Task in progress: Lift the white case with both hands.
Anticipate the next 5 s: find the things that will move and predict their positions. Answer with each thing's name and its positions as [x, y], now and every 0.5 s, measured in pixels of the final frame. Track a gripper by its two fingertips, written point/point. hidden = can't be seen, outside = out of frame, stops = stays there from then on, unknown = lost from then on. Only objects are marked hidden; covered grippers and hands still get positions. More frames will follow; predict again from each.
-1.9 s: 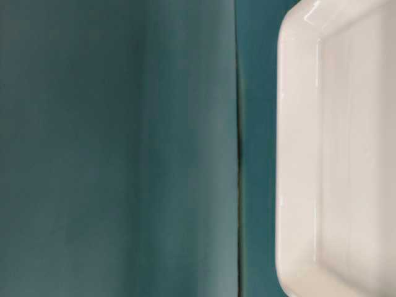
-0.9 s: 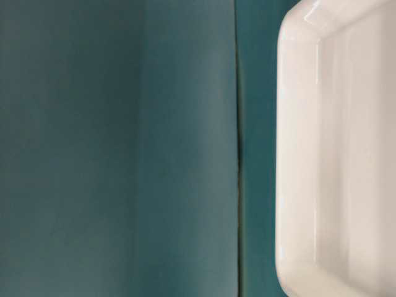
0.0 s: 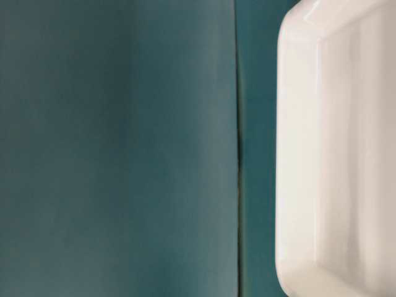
white case: [343, 152] [343, 152] [343, 152] [343, 152] [343, 151] [342, 151] [344, 151] [335, 145] [287, 144] [226, 139] [156, 131]
left gripper: outside outside outside outside [303, 293]/[303, 296] outside outside [314, 291]/[315, 296] [249, 295]/[251, 296] [185, 291]/[187, 296] [134, 286]/[136, 296]
right gripper: outside outside outside [302, 4]/[305, 0] [312, 8]/[315, 0] [329, 2]/[331, 0] [330, 2]/[332, 0] outside outside outside outside

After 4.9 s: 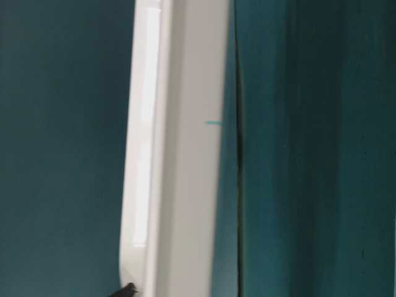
white case: [174, 133] [81, 123] [18, 114] [1, 114] hidden hidden hidden [81, 125] [188, 129] [269, 134] [307, 137]
left gripper: [134, 286]/[136, 296] outside outside outside outside outside outside [39, 294]/[40, 296] [158, 286]/[160, 296] [246, 290]/[247, 296] [281, 293]/[282, 296]

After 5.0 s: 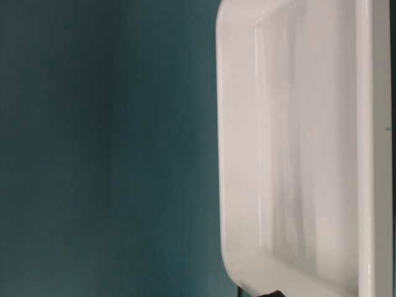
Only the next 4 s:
white case: [307, 137] [322, 140] [334, 142] [343, 144] [345, 144] stops

